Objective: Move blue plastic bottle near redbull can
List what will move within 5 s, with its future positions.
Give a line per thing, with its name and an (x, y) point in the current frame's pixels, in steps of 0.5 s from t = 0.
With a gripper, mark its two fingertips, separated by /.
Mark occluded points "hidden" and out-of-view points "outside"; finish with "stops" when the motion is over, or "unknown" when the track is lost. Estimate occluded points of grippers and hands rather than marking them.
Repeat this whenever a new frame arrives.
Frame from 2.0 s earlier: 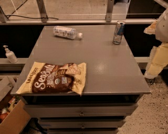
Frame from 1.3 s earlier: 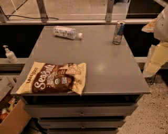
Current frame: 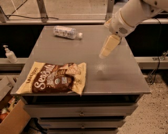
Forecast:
clear plastic bottle with blue-white label: (67, 33) (67, 33) (67, 33) (67, 33) (67, 33) (67, 33) (67, 33) (68, 33) (68, 32) (71, 31) (76, 33)
robot gripper: (102, 57)/(105, 25) (89, 53)/(93, 23) (82, 50)/(89, 22) (79, 47)/(87, 21) (77, 43)/(86, 21) (73, 41)/(82, 21) (68, 41)/(77, 22) (69, 38)/(75, 25) (69, 35)/(72, 28) (73, 34)/(76, 27) (78, 35)/(81, 29)

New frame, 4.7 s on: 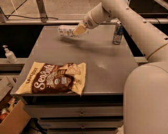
clear plastic bottle with blue-white label: (72, 31) (78, 34) (86, 38) (95, 42) (104, 47) (112, 51) (117, 51) (120, 48) (120, 45) (120, 43) (120, 42)
robot gripper: (74, 33)/(77, 27) (80, 36)/(83, 30) (88, 41)/(91, 33) (97, 45)/(100, 37) (106, 50)/(109, 41) (113, 55)/(118, 46) (118, 55)/(123, 46) (121, 52)/(126, 44) (121, 49)/(126, 42) (120, 47)/(125, 39) (121, 46)/(126, 38)

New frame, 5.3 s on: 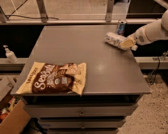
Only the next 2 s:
robot gripper: (121, 45)/(126, 38) (119, 48)/(131, 36) (119, 50)/(134, 34) (120, 52)/(136, 33) (122, 53)/(138, 31)

